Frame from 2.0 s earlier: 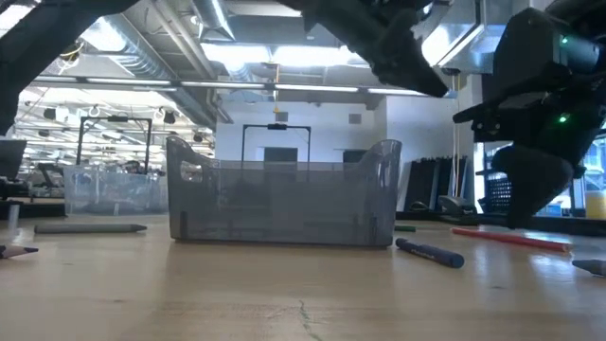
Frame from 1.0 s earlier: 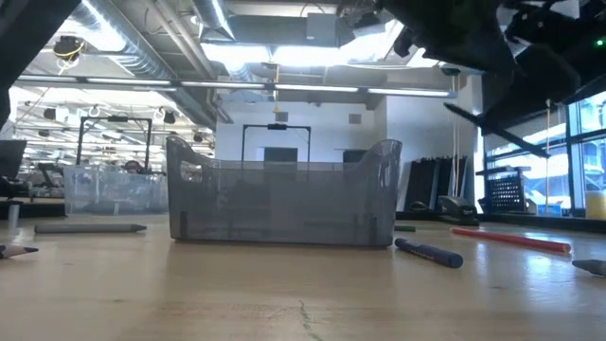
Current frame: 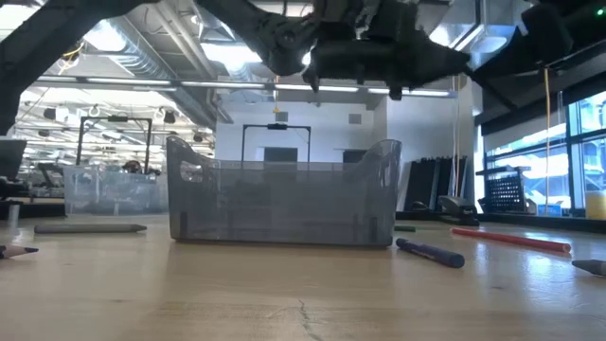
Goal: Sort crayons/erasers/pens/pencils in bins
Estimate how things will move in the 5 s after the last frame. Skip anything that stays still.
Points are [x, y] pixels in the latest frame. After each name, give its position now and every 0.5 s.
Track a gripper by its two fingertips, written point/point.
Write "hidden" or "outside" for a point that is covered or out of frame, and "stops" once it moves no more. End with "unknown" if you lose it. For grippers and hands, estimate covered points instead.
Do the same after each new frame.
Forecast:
dark pen: [478, 80] [477, 62] [469, 63] [463, 63] [434, 101] [355, 133] [300, 148] [239, 117] [178, 151] [118, 184] [109, 203]
robot's left gripper: [467, 64]/[471, 56] [452, 57]/[457, 51] [448, 49]/[451, 42] [453, 40]/[454, 38] [436, 82]/[436, 82] [360, 111]/[361, 112] [310, 134]/[311, 135] [253, 103]/[254, 103] [175, 138]/[176, 139] [130, 180]/[131, 181] [141, 182]/[146, 186]
robot's right gripper: [472, 77]/[473, 78] [467, 49]/[468, 50] [456, 55]/[457, 55] [451, 54]/[451, 55] [455, 64]/[458, 66] [463, 78]/[468, 78] [466, 83]/[470, 83] [468, 87]/[473, 88] stops

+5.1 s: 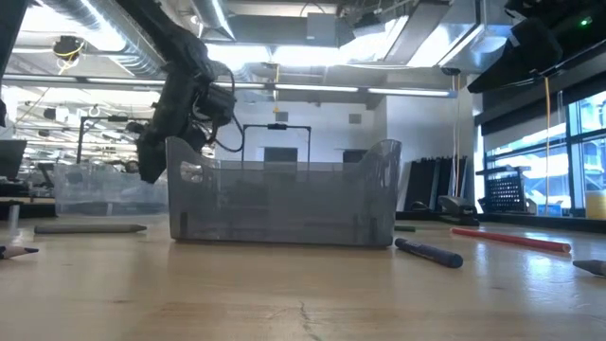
robot's left gripper: [145, 180]/[150, 183] [202, 148]/[207, 149] [303, 125]/[307, 125] [355, 103]/[358, 100] [387, 154]/[390, 153] [360, 207]/[361, 207] [370, 198]/[371, 197] [385, 153]/[388, 152] [354, 195]/[354, 195] [333, 218]/[332, 219] [321, 230]/[320, 232]
robot's right gripper: [469, 90]/[473, 91] [465, 86]/[472, 87] [460, 102]/[467, 103] [450, 85]/[458, 88] [452, 107]/[459, 109] [462, 127]/[466, 128] stops

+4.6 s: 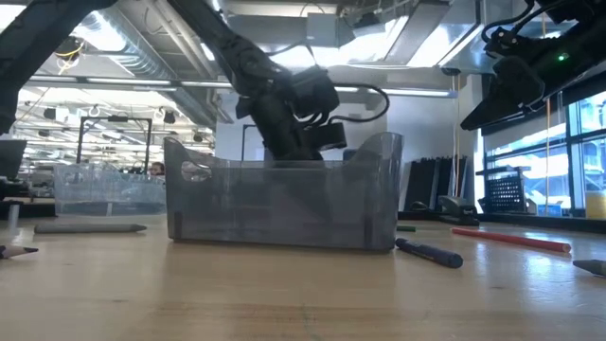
green pencil: [362, 226] [360, 226] [359, 225] hidden [340, 144] hidden hidden hidden hidden hidden hidden
robot's left gripper: [331, 220]/[330, 222] [321, 231]/[320, 232] [322, 229]/[322, 229] [331, 183]/[331, 183] [313, 137]/[313, 137] [298, 172]/[299, 172] [307, 187]/[307, 187] [295, 192]/[295, 192] [294, 191]/[294, 192] [296, 189]/[298, 191] [375, 128]/[377, 126]

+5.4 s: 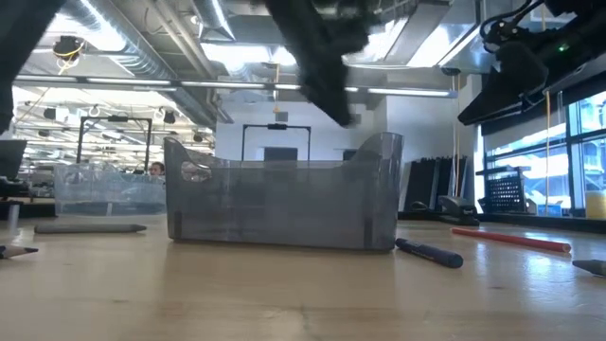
dark purple pencil: [11, 252] [11, 252] [11, 252] [11, 252] [11, 252] [12, 252] [35, 241] [143, 189] [251, 136] [335, 105] [319, 168]
robot's left gripper: [347, 127]/[351, 126] [235, 90]/[237, 89] [61, 135]/[58, 129] outside outside outside outside [136, 80]/[136, 80] [300, 77]/[300, 77] [352, 76]/[352, 76] [326, 163]/[326, 163]
robot's right gripper: [459, 119]/[462, 123] [461, 123]/[465, 126] [461, 122]/[465, 126] [451, 109]/[456, 115] [455, 115]/[460, 120] [455, 114]/[459, 120] [455, 114]/[459, 120] [454, 113]/[459, 119] [454, 113]/[459, 119] [456, 116]/[461, 121] [462, 125]/[468, 128]

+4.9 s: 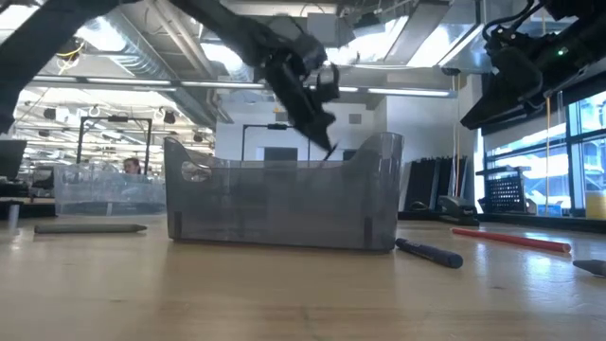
red pencil: [510, 240] [510, 240] [510, 240] [510, 240] [510, 240] [510, 240] [510, 240] [509, 240] [501, 238] [492, 236] [488, 235]
gray translucent bin: [283, 200] [283, 200] [283, 200] [283, 200] [280, 199] [275, 199] [273, 199] stops
robot's left gripper: [330, 150]/[330, 150] [326, 170]/[326, 171] [362, 142]/[365, 143] [456, 152]/[461, 151] [507, 176]/[506, 178] [486, 219]/[483, 221] [485, 223]/[481, 227] [483, 234]/[478, 240] [458, 236]/[456, 240] [432, 238]/[430, 241] [421, 243]/[418, 245]
robot's right gripper: [462, 124]/[467, 128] [462, 125]/[468, 128] [462, 124]/[467, 128] [471, 104]/[476, 109] [477, 86]/[480, 93] [487, 97]/[490, 103] [486, 98]/[490, 104] [485, 101]/[489, 107] [485, 110]/[490, 115] stops

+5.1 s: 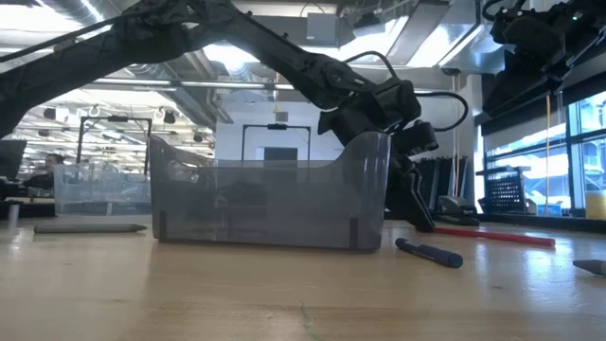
red pencil: [488, 235] [485, 230] [423, 182] [377, 148] hidden hidden hidden hidden hidden hidden hidden
robot's left gripper: [421, 243]/[419, 244] [419, 245]/[419, 245] [397, 181]/[397, 181] [329, 135]/[329, 135] [280, 167]/[280, 167] [294, 197]/[295, 197] [297, 192]/[298, 193] [368, 159]/[368, 160] [556, 127]/[566, 125] outside outside
robot's right gripper: [484, 110]/[489, 116] [484, 110]/[489, 115] [480, 105]/[487, 109] [488, 109]/[495, 113] [499, 119]/[508, 122] [497, 118]/[506, 122] [498, 119]/[507, 123] [499, 120]/[507, 123] [488, 110]/[495, 115] [488, 111]/[495, 117] [493, 113]/[500, 121]

